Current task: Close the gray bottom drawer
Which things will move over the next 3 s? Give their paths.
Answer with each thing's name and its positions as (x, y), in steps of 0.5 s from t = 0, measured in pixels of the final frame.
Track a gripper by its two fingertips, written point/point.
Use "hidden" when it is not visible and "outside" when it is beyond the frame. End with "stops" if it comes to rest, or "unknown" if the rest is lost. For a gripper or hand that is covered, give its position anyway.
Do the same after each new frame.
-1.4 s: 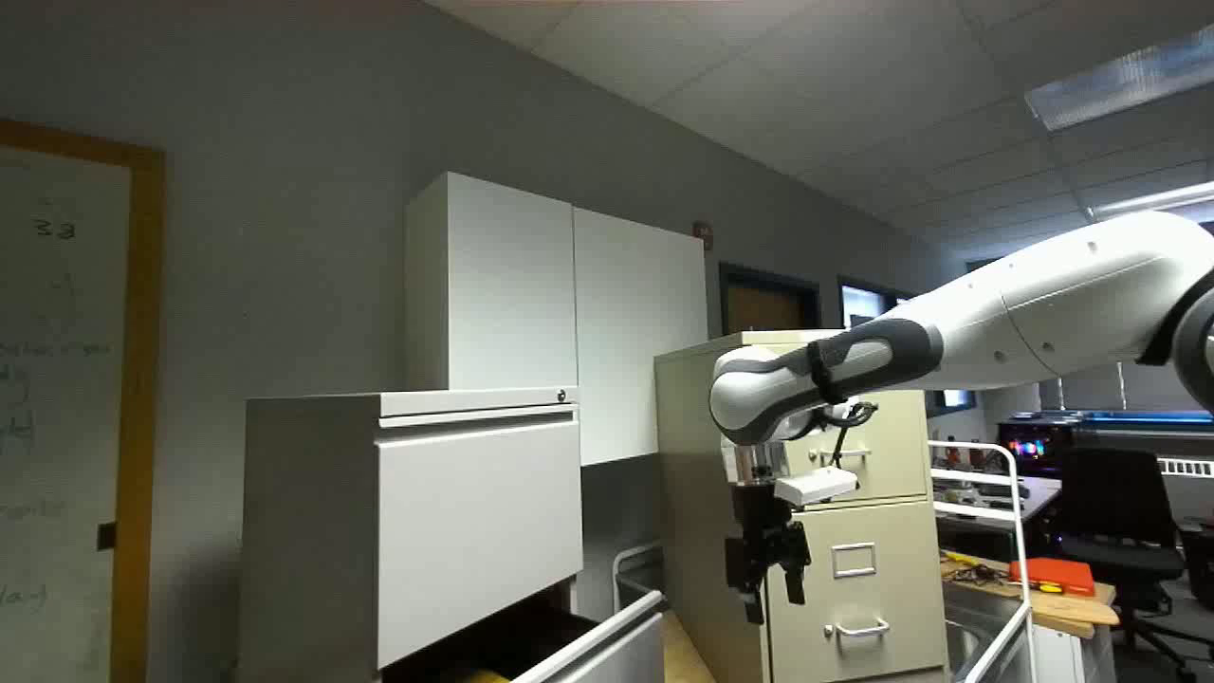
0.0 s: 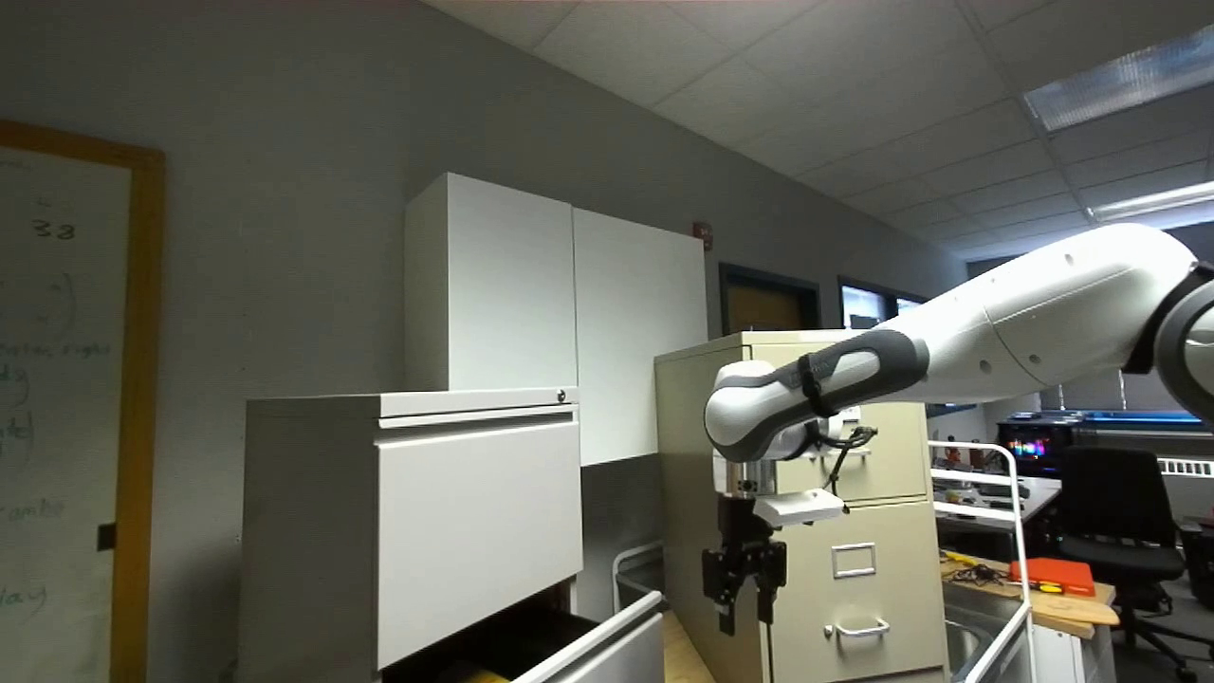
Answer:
gray cabinet drawer: (569, 653) (568, 653) (566, 653) (561, 653) (550, 655) (535, 655) (514, 656)
gripper: (768, 619)/(731, 631) (716, 670)/(700, 669) outside outside (575, 654)/(575, 653) (545, 644)/(545, 644) (492, 637)/(491, 637)

